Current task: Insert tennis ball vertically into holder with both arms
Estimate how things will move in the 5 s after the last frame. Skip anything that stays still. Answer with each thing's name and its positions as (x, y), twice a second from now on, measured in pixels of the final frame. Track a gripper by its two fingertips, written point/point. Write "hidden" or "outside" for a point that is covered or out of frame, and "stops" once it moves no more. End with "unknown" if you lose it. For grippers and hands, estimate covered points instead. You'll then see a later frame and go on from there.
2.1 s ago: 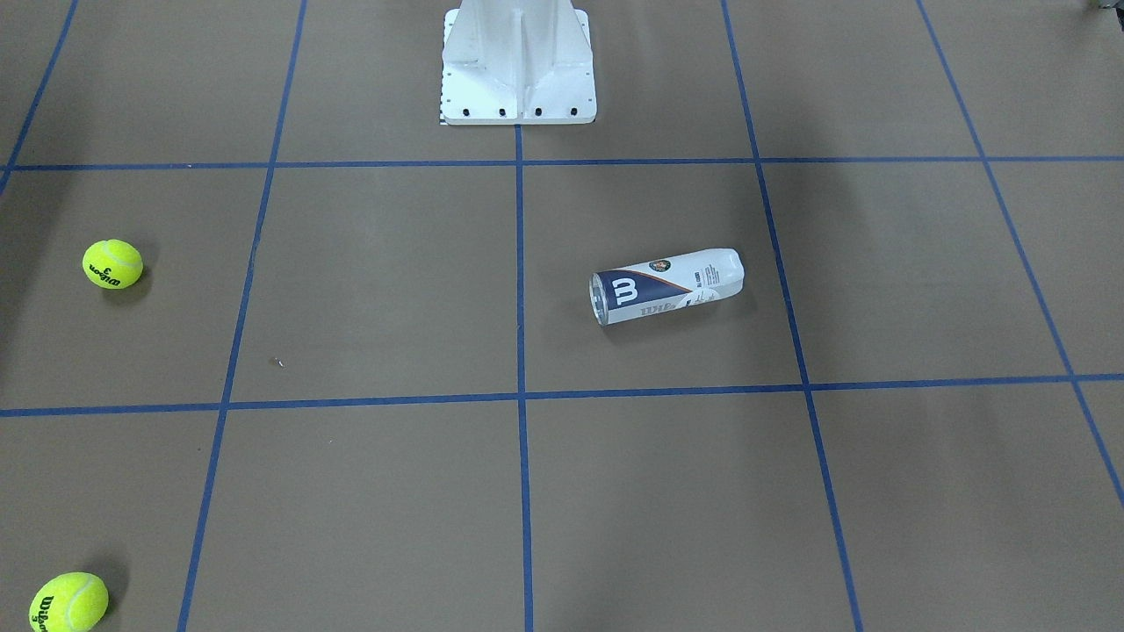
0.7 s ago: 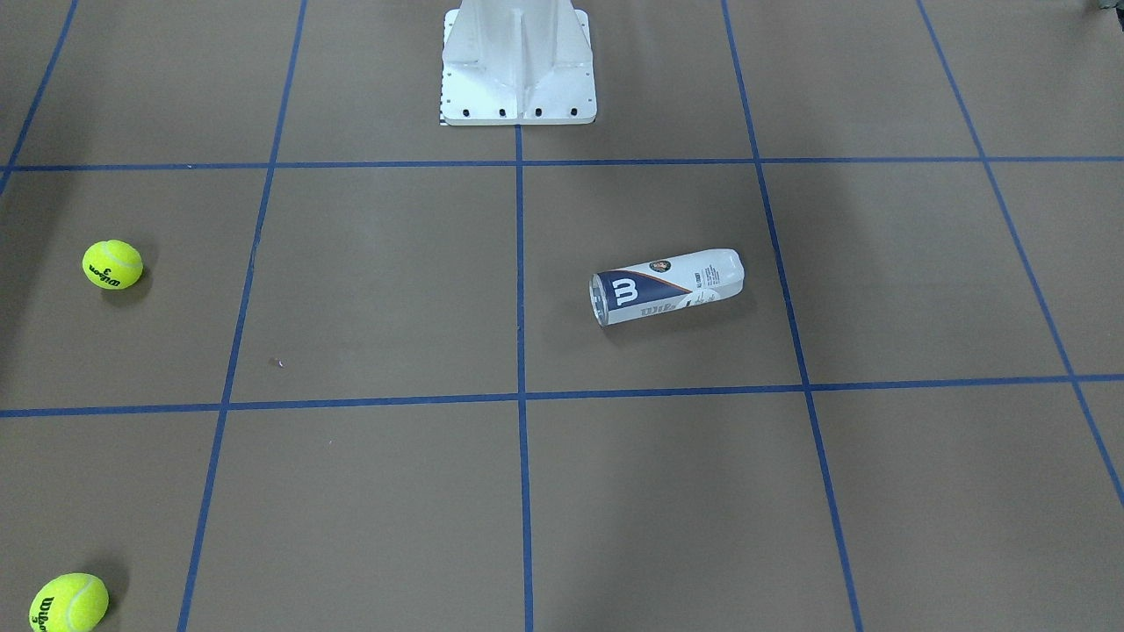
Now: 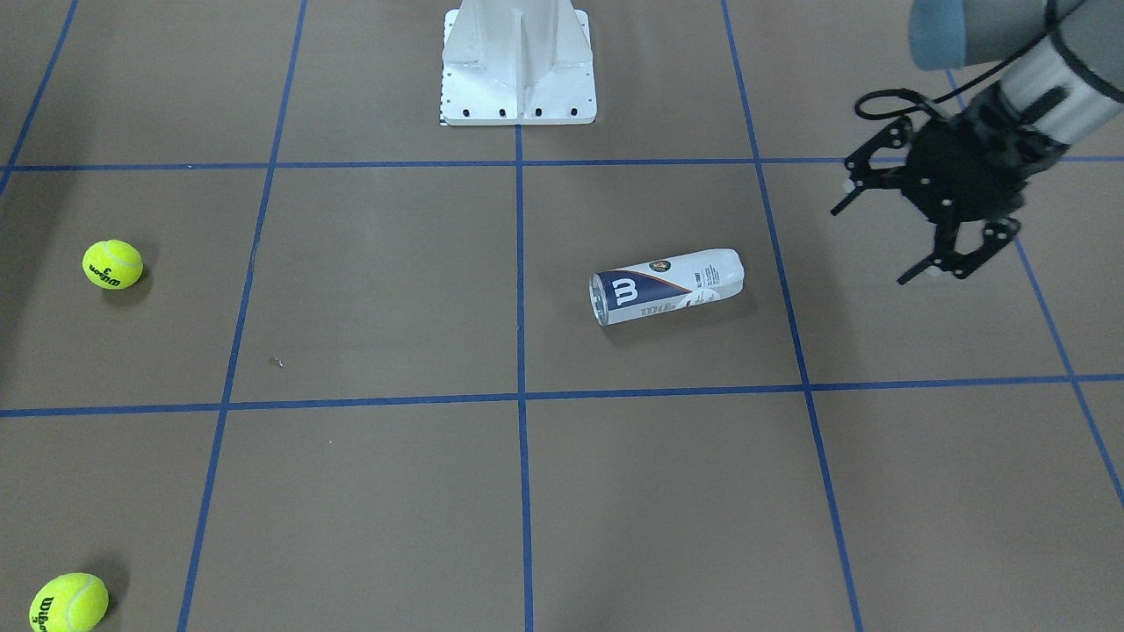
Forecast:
robot's left gripper: (899, 275)/(838, 213) (713, 270)/(666, 211) (644, 303)/(609, 247) (627, 313)/(596, 260) (622, 315)/(596, 263) (621, 318)/(598, 267) (616, 318)/(594, 267) (615, 323)/(594, 273) (612, 332)/(592, 282) stops

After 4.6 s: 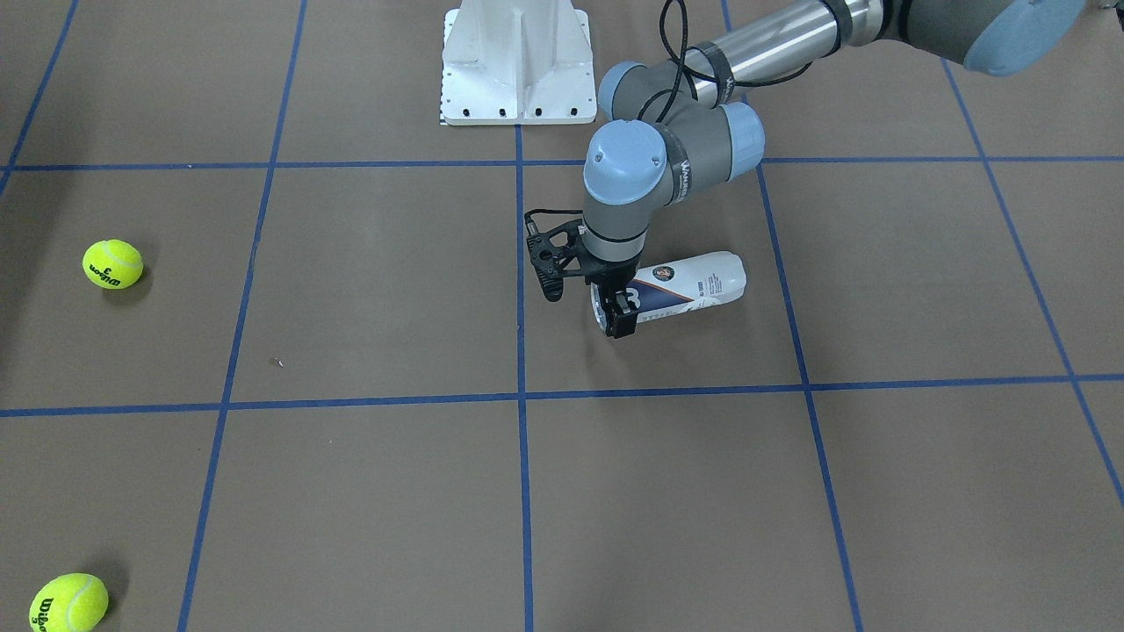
white Wilson tennis ball can: (669, 290) (665, 287) (656, 283) (593, 264) (546, 248) (565, 269) (595, 296) (587, 290) (577, 284) stops
robot's left gripper: (612, 332)/(593, 284) (607, 328)/(591, 287) (598, 319)/(579, 276) (548, 294)/(519, 249) (518, 267)/(480, 217) (554, 282)/(507, 229) (610, 306)/(562, 255) (609, 301)/(564, 253) (596, 291)/(553, 244) stops

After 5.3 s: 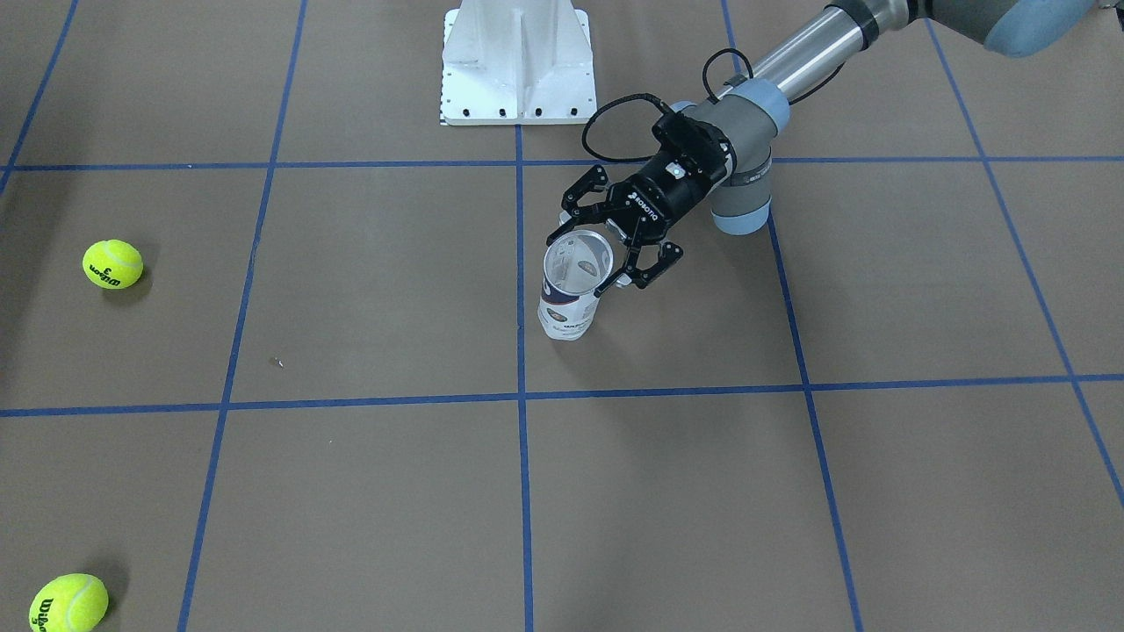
robot's left gripper: (594, 290)/(551, 244) (594, 291)/(551, 246) (590, 290)/(548, 245) (584, 289)/(543, 243) (584, 289)/(542, 244) (588, 291)/(542, 241) (590, 290)/(539, 235) (588, 288)/(537, 232) (584, 284)/(534, 229) (576, 277)/(526, 219) (575, 253)/(523, 190)

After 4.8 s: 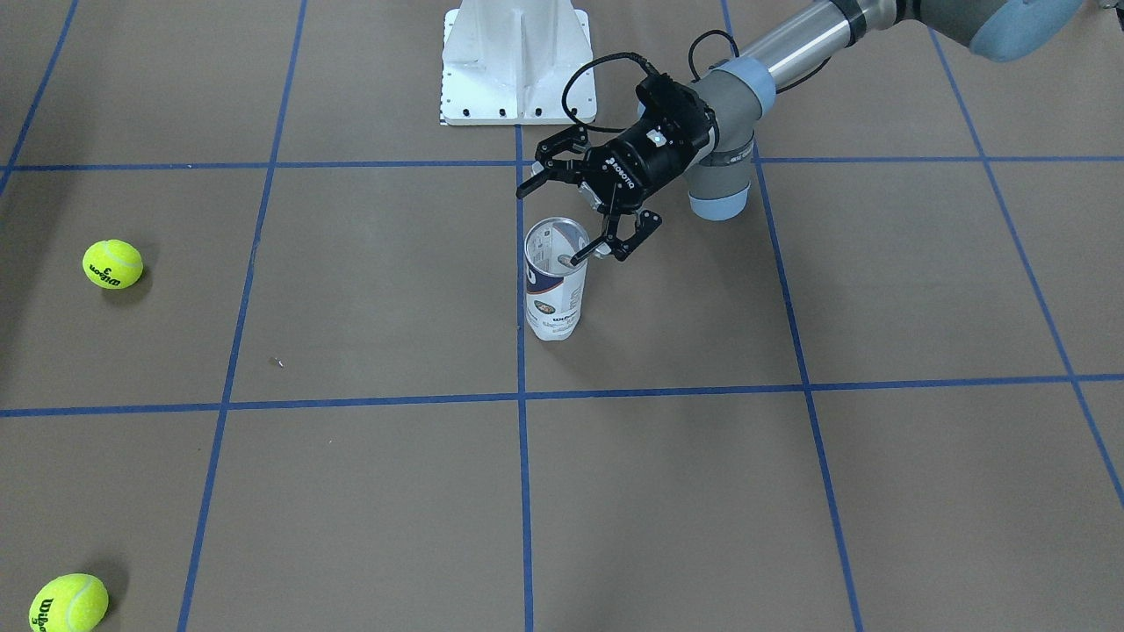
robot's left gripper: (572, 256)/(521, 194) (593, 237)/(538, 172) (672, 236)/(621, 178) (698, 260)/(652, 204) (700, 270)/(654, 216) (698, 273)/(652, 220) stops
robot's right gripper: outside outside outside outside outside outside (76, 253)/(10, 258) (123, 255)/(57, 261) (126, 261)/(60, 266) (135, 269)/(68, 275) (146, 272)/(81, 277)

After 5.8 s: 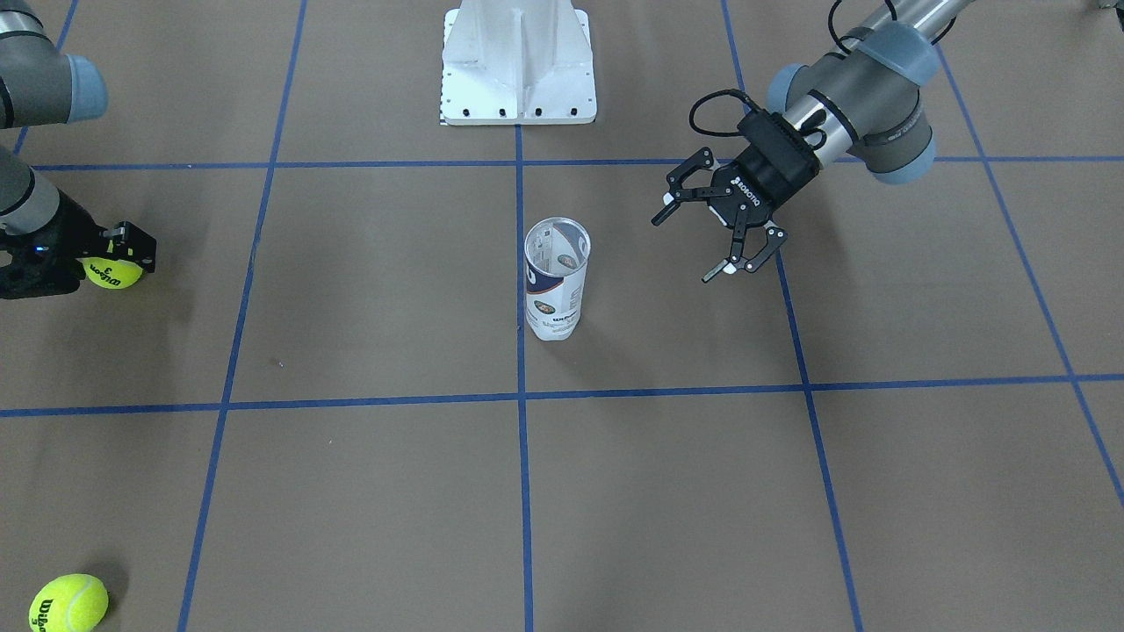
yellow tennis ball: (112, 265) (108, 261) (104, 257) (98, 256) (91, 263) (84, 270) (88, 270) stops
robot's left gripper: (701, 279)/(656, 227) (701, 280)/(655, 227) (702, 281)/(656, 228) (708, 295)/(662, 244) (691, 301)/(648, 252) (657, 293)/(618, 244) (624, 298)/(588, 249) (602, 305)/(567, 256) (593, 306)/(559, 257) (586, 305)/(549, 258) (585, 307)/(548, 261)
robot's right gripper: (151, 269)/(87, 275) (146, 271)/(103, 276) (141, 262)/(98, 269) (117, 268)/(71, 277) (115, 275)/(65, 289) (109, 276)/(56, 294) (113, 275)/(59, 295) stops

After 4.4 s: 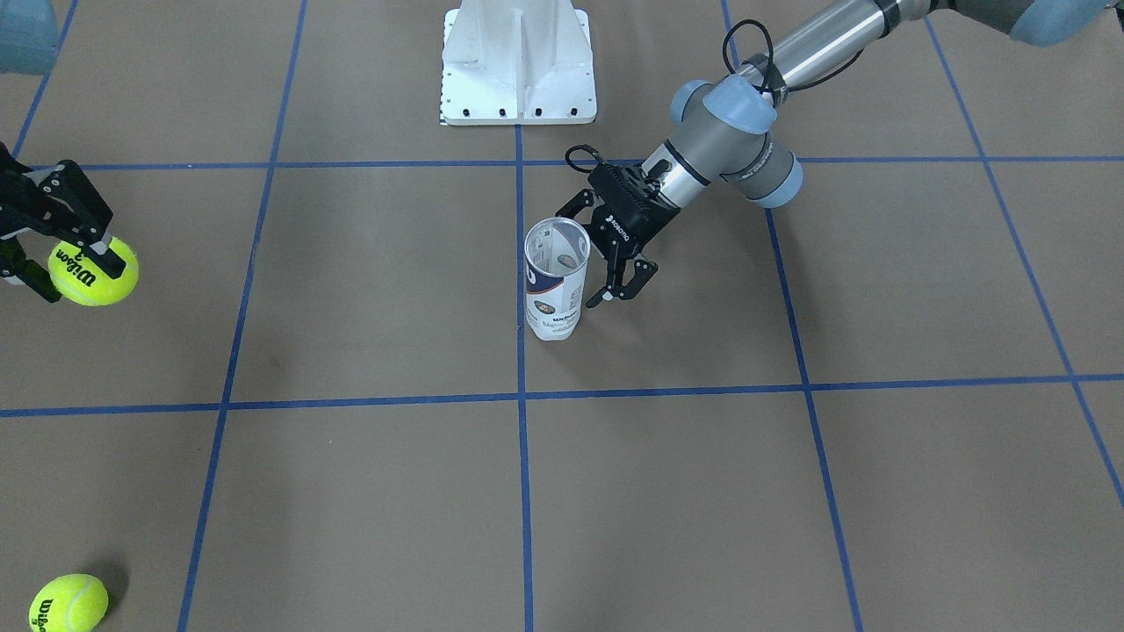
yellow tennis ball: (93, 270) (94, 268) (94, 265) (95, 263) (95, 263) (97, 262) (98, 262) (104, 260) (110, 258) (197, 234) (286, 210)
robot's left gripper: (587, 305)/(551, 258) (585, 307)/(548, 260) (584, 309)/(547, 262) (580, 316)/(542, 270) (575, 318)/(537, 272) (577, 320)/(538, 275) (575, 324)/(536, 279) (567, 330)/(528, 285) stops
robot's right gripper: (119, 275)/(65, 296) (119, 274)/(64, 295) (121, 271)/(66, 293) (121, 269)/(65, 291) (121, 268)/(65, 290) (122, 267)/(67, 289) (125, 266)/(70, 289) (128, 265)/(73, 289) (138, 262)/(82, 287) (197, 253)/(143, 280) (320, 214)/(270, 245)

